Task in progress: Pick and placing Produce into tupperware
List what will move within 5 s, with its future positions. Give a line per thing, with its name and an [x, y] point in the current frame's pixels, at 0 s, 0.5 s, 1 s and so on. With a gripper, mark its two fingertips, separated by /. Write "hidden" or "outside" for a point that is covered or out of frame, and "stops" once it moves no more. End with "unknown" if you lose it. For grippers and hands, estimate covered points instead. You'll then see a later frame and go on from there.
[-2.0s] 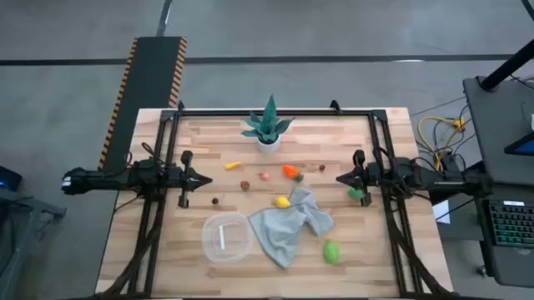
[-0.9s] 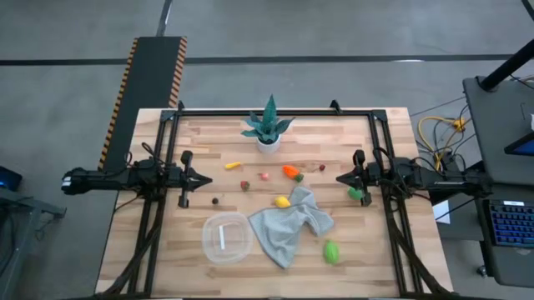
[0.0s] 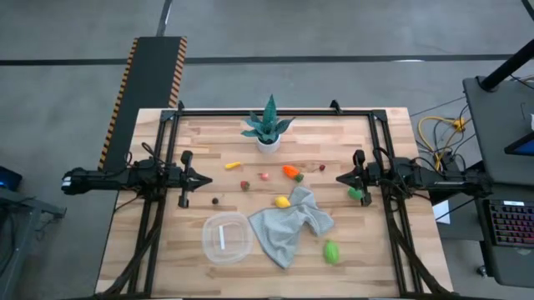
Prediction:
robot's left gripper: [212, 182]/[212, 182] [212, 182]/[212, 182] [212, 182]/[212, 182] [212, 182]/[212, 182] [211, 178]/[211, 178] [211, 173]/[211, 173] stops
robot's right gripper: [336, 179]/[336, 179] [336, 179]/[336, 179] [336, 179]/[336, 179] [336, 178]/[336, 178] [342, 174]/[341, 165] [364, 168]/[367, 153] [365, 181]/[370, 168] [360, 187]/[366, 175] [358, 196]/[361, 182] stops

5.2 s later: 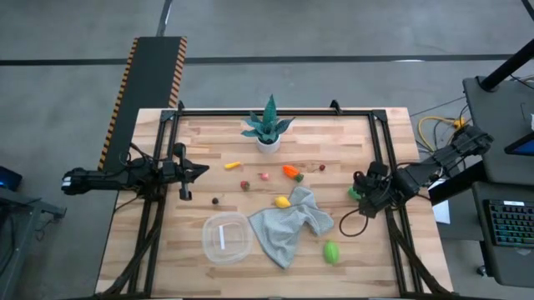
green toy cucumber with yellow tip: [360, 193] [359, 193] hidden hidden hidden hidden hidden hidden hidden [268, 198] [243, 199]
robot's left gripper: [210, 169]/[210, 169] [210, 169]/[210, 169] [210, 169]/[210, 169] [210, 169]/[210, 169] [210, 169]/[210, 169] [210, 169]/[210, 169] [210, 169]/[210, 169] [210, 169]/[210, 169] [210, 169]/[210, 169] [208, 171]/[208, 171] [212, 178]/[212, 183]
robot's right gripper: [357, 198]/[362, 181] [356, 197]/[362, 179] [354, 199]/[360, 182] [357, 203]/[364, 187] [356, 202]/[362, 188] [355, 199]/[359, 191] [340, 196]/[344, 188] [321, 191]/[324, 182] [296, 192]/[298, 182] [259, 206]/[260, 195] [238, 206]/[239, 194]

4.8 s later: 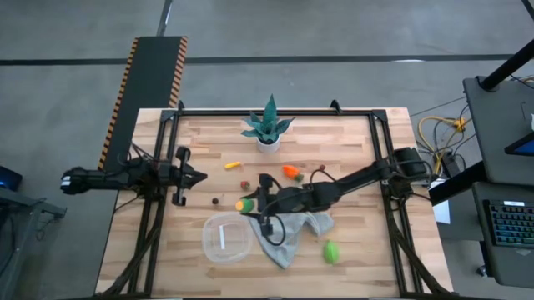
green toy cucumber with yellow tip: [244, 205] [242, 193] [241, 187] [241, 187] [241, 187] [241, 187] [242, 187] [240, 186] [233, 191] [226, 204] [223, 217]
robot's left gripper: [209, 178]/[209, 178] [216, 174]/[213, 190] [233, 180]/[230, 196] [244, 180]/[240, 196] [247, 180]/[244, 196] [248, 181]/[246, 194] [248, 182]/[246, 192] [247, 181]/[245, 192] [238, 187]/[235, 198] [232, 208]/[229, 219] [232, 224]/[231, 234]
robot's right gripper: [240, 211]/[240, 199] [238, 198]/[238, 186] [237, 193]/[237, 182] [239, 194]/[239, 184] [238, 193]/[238, 182] [238, 194]/[238, 183] [238, 197]/[237, 184] [241, 201]/[239, 179] [257, 201]/[255, 180] stops

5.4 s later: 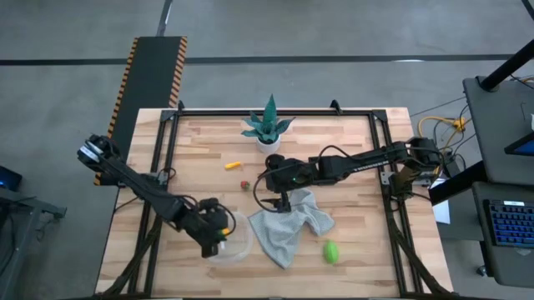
robot's left gripper: [226, 230]/[226, 239] [224, 231]/[224, 241] [225, 227]/[226, 239] [231, 221]/[230, 230] [219, 192]/[221, 199] [216, 192]/[220, 204] [211, 193]/[215, 205] [213, 196]/[217, 207] [214, 194]/[218, 204] [214, 198]/[217, 204] [216, 199]/[217, 203]
robot's right gripper: [261, 199]/[259, 178] [261, 200]/[259, 178] [261, 200]/[259, 179] [262, 200]/[260, 179] [263, 200]/[260, 179] [263, 182]/[262, 161] [268, 173]/[269, 152] [270, 171]/[271, 151] stops

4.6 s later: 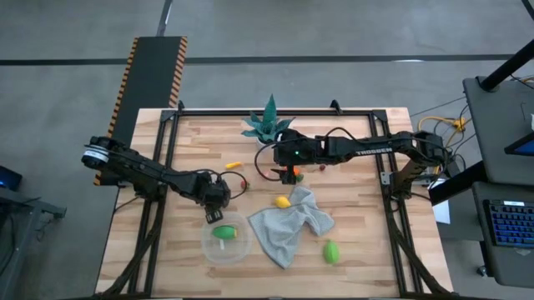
robot's left gripper: [215, 199]/[216, 204] [217, 198]/[217, 202] [225, 197]/[226, 201] [230, 215]/[230, 220] [228, 220]/[228, 224] [232, 210]/[232, 219] [227, 177]/[227, 178] [210, 164]/[210, 164] [209, 160]/[209, 160] stops
robot's right gripper: [272, 169]/[272, 149] [272, 169]/[273, 149] [272, 165]/[273, 144] [272, 162]/[274, 141] [273, 162]/[274, 142] [274, 162]/[276, 142] [310, 159]/[312, 137] [327, 176]/[328, 157] [340, 200]/[334, 180] [348, 218]/[349, 194] [334, 236]/[348, 217]

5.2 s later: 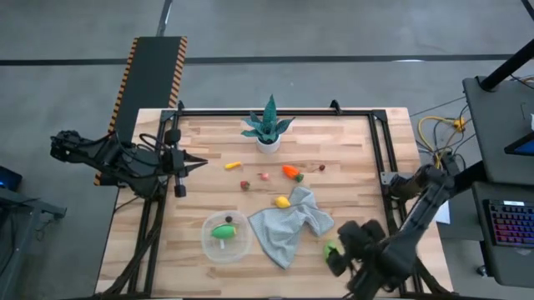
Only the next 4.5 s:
light green ridged toy vegetable: [330, 252] hidden hidden hidden hidden hidden hidden hidden [262, 218] [242, 226]
robot's right gripper: [331, 247]/[349, 233] [324, 259]/[344, 249] [324, 256]/[344, 250] [323, 252]/[343, 247] [325, 249]/[343, 246] [330, 248]/[341, 245] [323, 243]/[333, 240] [288, 226]/[298, 219] [252, 219]/[259, 209] [234, 231]/[239, 220]

